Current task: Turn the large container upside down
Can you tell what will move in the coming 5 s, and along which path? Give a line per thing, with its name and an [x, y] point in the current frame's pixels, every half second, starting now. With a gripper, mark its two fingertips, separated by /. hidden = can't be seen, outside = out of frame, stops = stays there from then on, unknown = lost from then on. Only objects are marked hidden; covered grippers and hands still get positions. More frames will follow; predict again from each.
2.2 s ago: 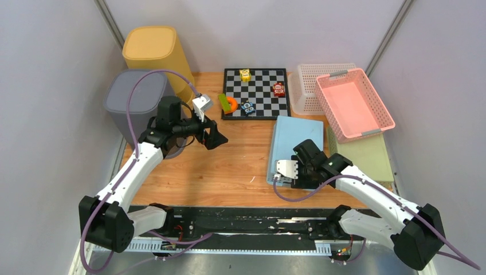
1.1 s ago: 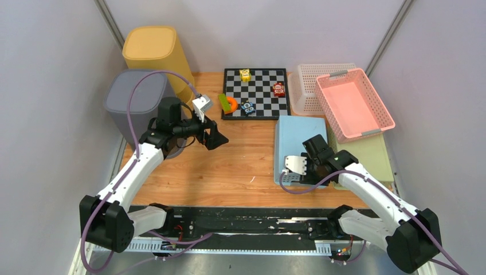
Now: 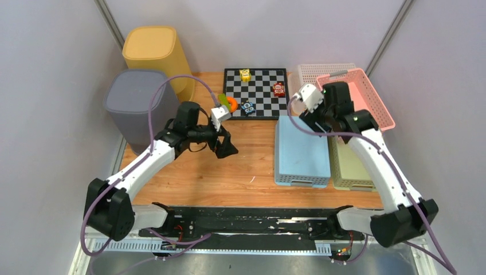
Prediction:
pink perforated basket: [353, 105] [354, 105] [356, 104] [360, 100] [348, 84] [316, 87] [282, 104] [248, 124] [225, 138] [224, 157] [233, 150]
robot's left gripper: [229, 135]/[238, 151] [247, 145]/[254, 162] [242, 133]/[251, 152] [221, 96]/[234, 117] [199, 74]/[210, 97] [193, 65]/[202, 89] [190, 81]/[206, 104] [185, 93]/[205, 114] [175, 99]/[196, 120] [178, 105]/[197, 127] [185, 111]/[201, 133]
robot's right gripper: [316, 125]/[330, 111] [324, 108]/[340, 102] [328, 108]/[329, 108] [334, 103]/[334, 103] [334, 81]/[334, 81] [313, 93]/[313, 92] [278, 119]/[278, 119] [250, 121]/[250, 121] [222, 133]/[222, 133] [220, 145]/[220, 145] [236, 130]/[237, 130]

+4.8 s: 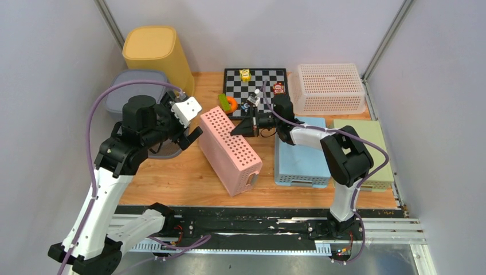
pink perforated basket: [230, 151] [237, 147] [238, 151] [240, 154] [241, 155] [243, 156] [244, 160] [245, 160] [245, 160] [244, 159] [238, 158]
robot's left gripper: [182, 108]/[199, 130] [189, 116]/[204, 137] [197, 131]/[210, 150] [193, 140]/[204, 161] [188, 147]/[201, 166] [193, 140]/[209, 156] [196, 138]/[213, 151] [197, 133]/[214, 145] [197, 130]/[214, 142] stops
robot's right gripper: [231, 134]/[231, 134] [244, 127]/[245, 128] [249, 134]/[251, 135] [253, 136]/[255, 137] [256, 137]/[259, 138] [259, 140]/[262, 140] [258, 145]/[262, 144] [255, 152]/[259, 151] [262, 148]/[268, 144] [260, 159]/[265, 155] [257, 165]/[262, 161]

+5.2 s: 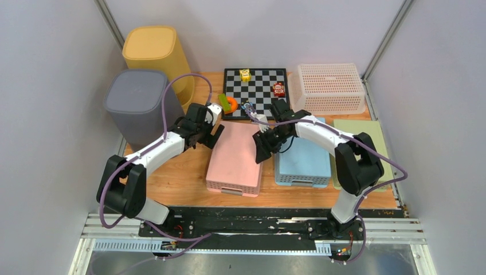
robot's left gripper: [196, 129]/[214, 140] [194, 126]/[213, 137] [192, 126]/[210, 136] [190, 126]/[209, 136] [190, 122]/[209, 132] [185, 114]/[206, 125] [178, 114]/[200, 126] [176, 116]/[198, 128] stops
robot's right gripper: [256, 162]/[261, 157] [254, 154]/[260, 150] [252, 148]/[258, 143] [251, 144]/[257, 140] [265, 127]/[273, 122] [314, 116]/[326, 116] [318, 128]/[329, 129] [316, 139]/[326, 140] [314, 140]/[324, 141] [316, 132]/[326, 133] [315, 127]/[325, 128]

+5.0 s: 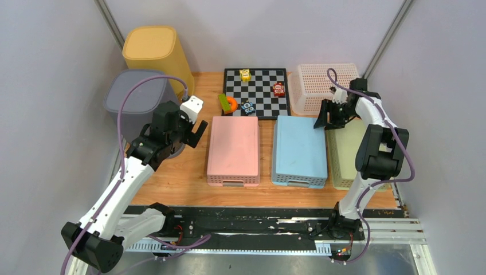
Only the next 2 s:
robot's left gripper: [176, 119]/[198, 131] [176, 119]/[198, 131] [175, 118]/[197, 131] [180, 125]/[200, 143] [163, 141]/[184, 164]
robot's right gripper: [315, 127]/[325, 128] [311, 122]/[321, 124] [316, 117]/[328, 118] [317, 128]/[336, 119] [313, 171]/[330, 147]

